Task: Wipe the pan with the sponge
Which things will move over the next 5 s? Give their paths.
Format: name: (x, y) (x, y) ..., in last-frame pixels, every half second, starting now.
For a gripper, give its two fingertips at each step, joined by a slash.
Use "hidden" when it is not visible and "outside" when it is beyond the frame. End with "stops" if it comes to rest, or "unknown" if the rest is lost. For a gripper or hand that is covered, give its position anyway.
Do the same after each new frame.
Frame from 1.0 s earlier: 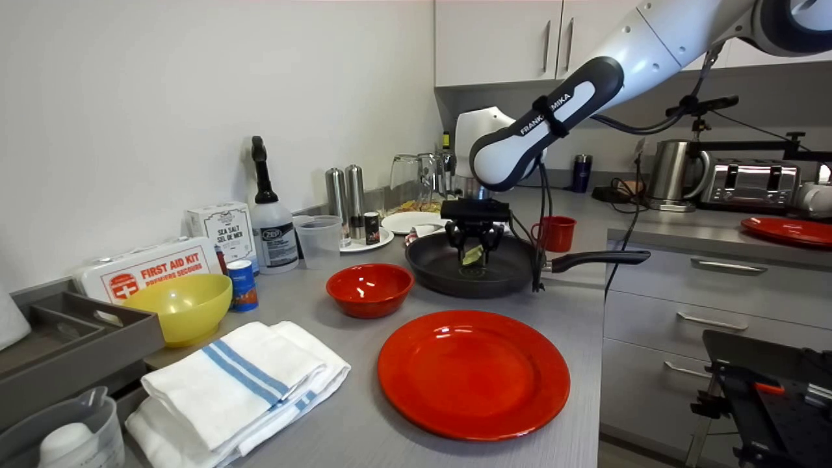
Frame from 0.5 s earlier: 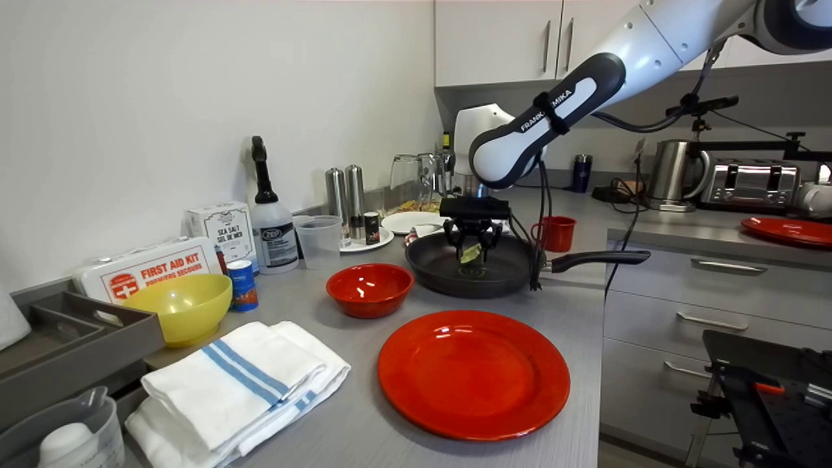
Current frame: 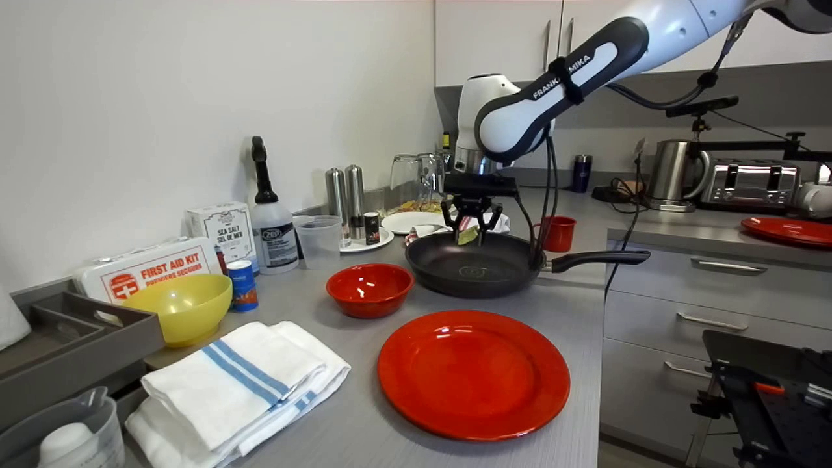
yellow-green sponge: (468, 237) (484, 246) (501, 255) (522, 258) (551, 277) (569, 294) (569, 303) (556, 310) stops
gripper: (479, 245)/(458, 243) (486, 254)/(464, 256) (510, 263)/(488, 267) (530, 266)/(509, 271) (560, 284)/(538, 291) (580, 304)/(558, 311) (574, 314)/(554, 321) (563, 326)/(543, 332) (569, 321)/(537, 331) (566, 309)/(532, 321) (565, 273)/(533, 287)

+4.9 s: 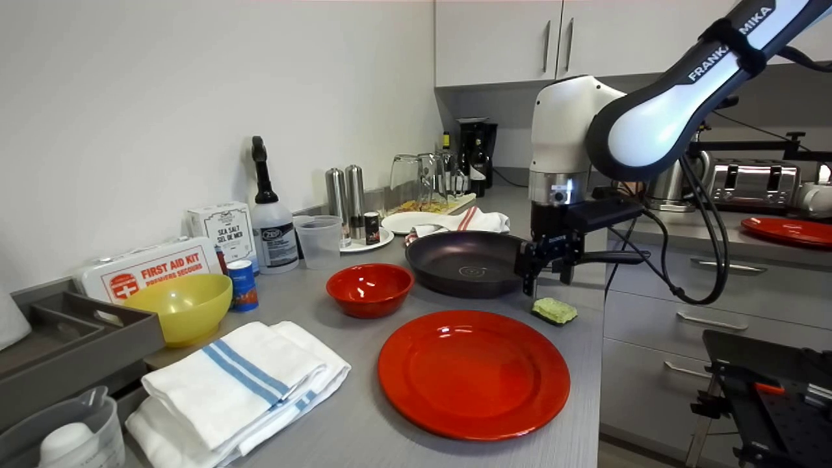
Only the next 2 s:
gripper: (564, 283)/(531, 297) (564, 247)/(530, 258) (572, 236)/(530, 238) (578, 238)/(532, 238) (585, 236)/(542, 244)

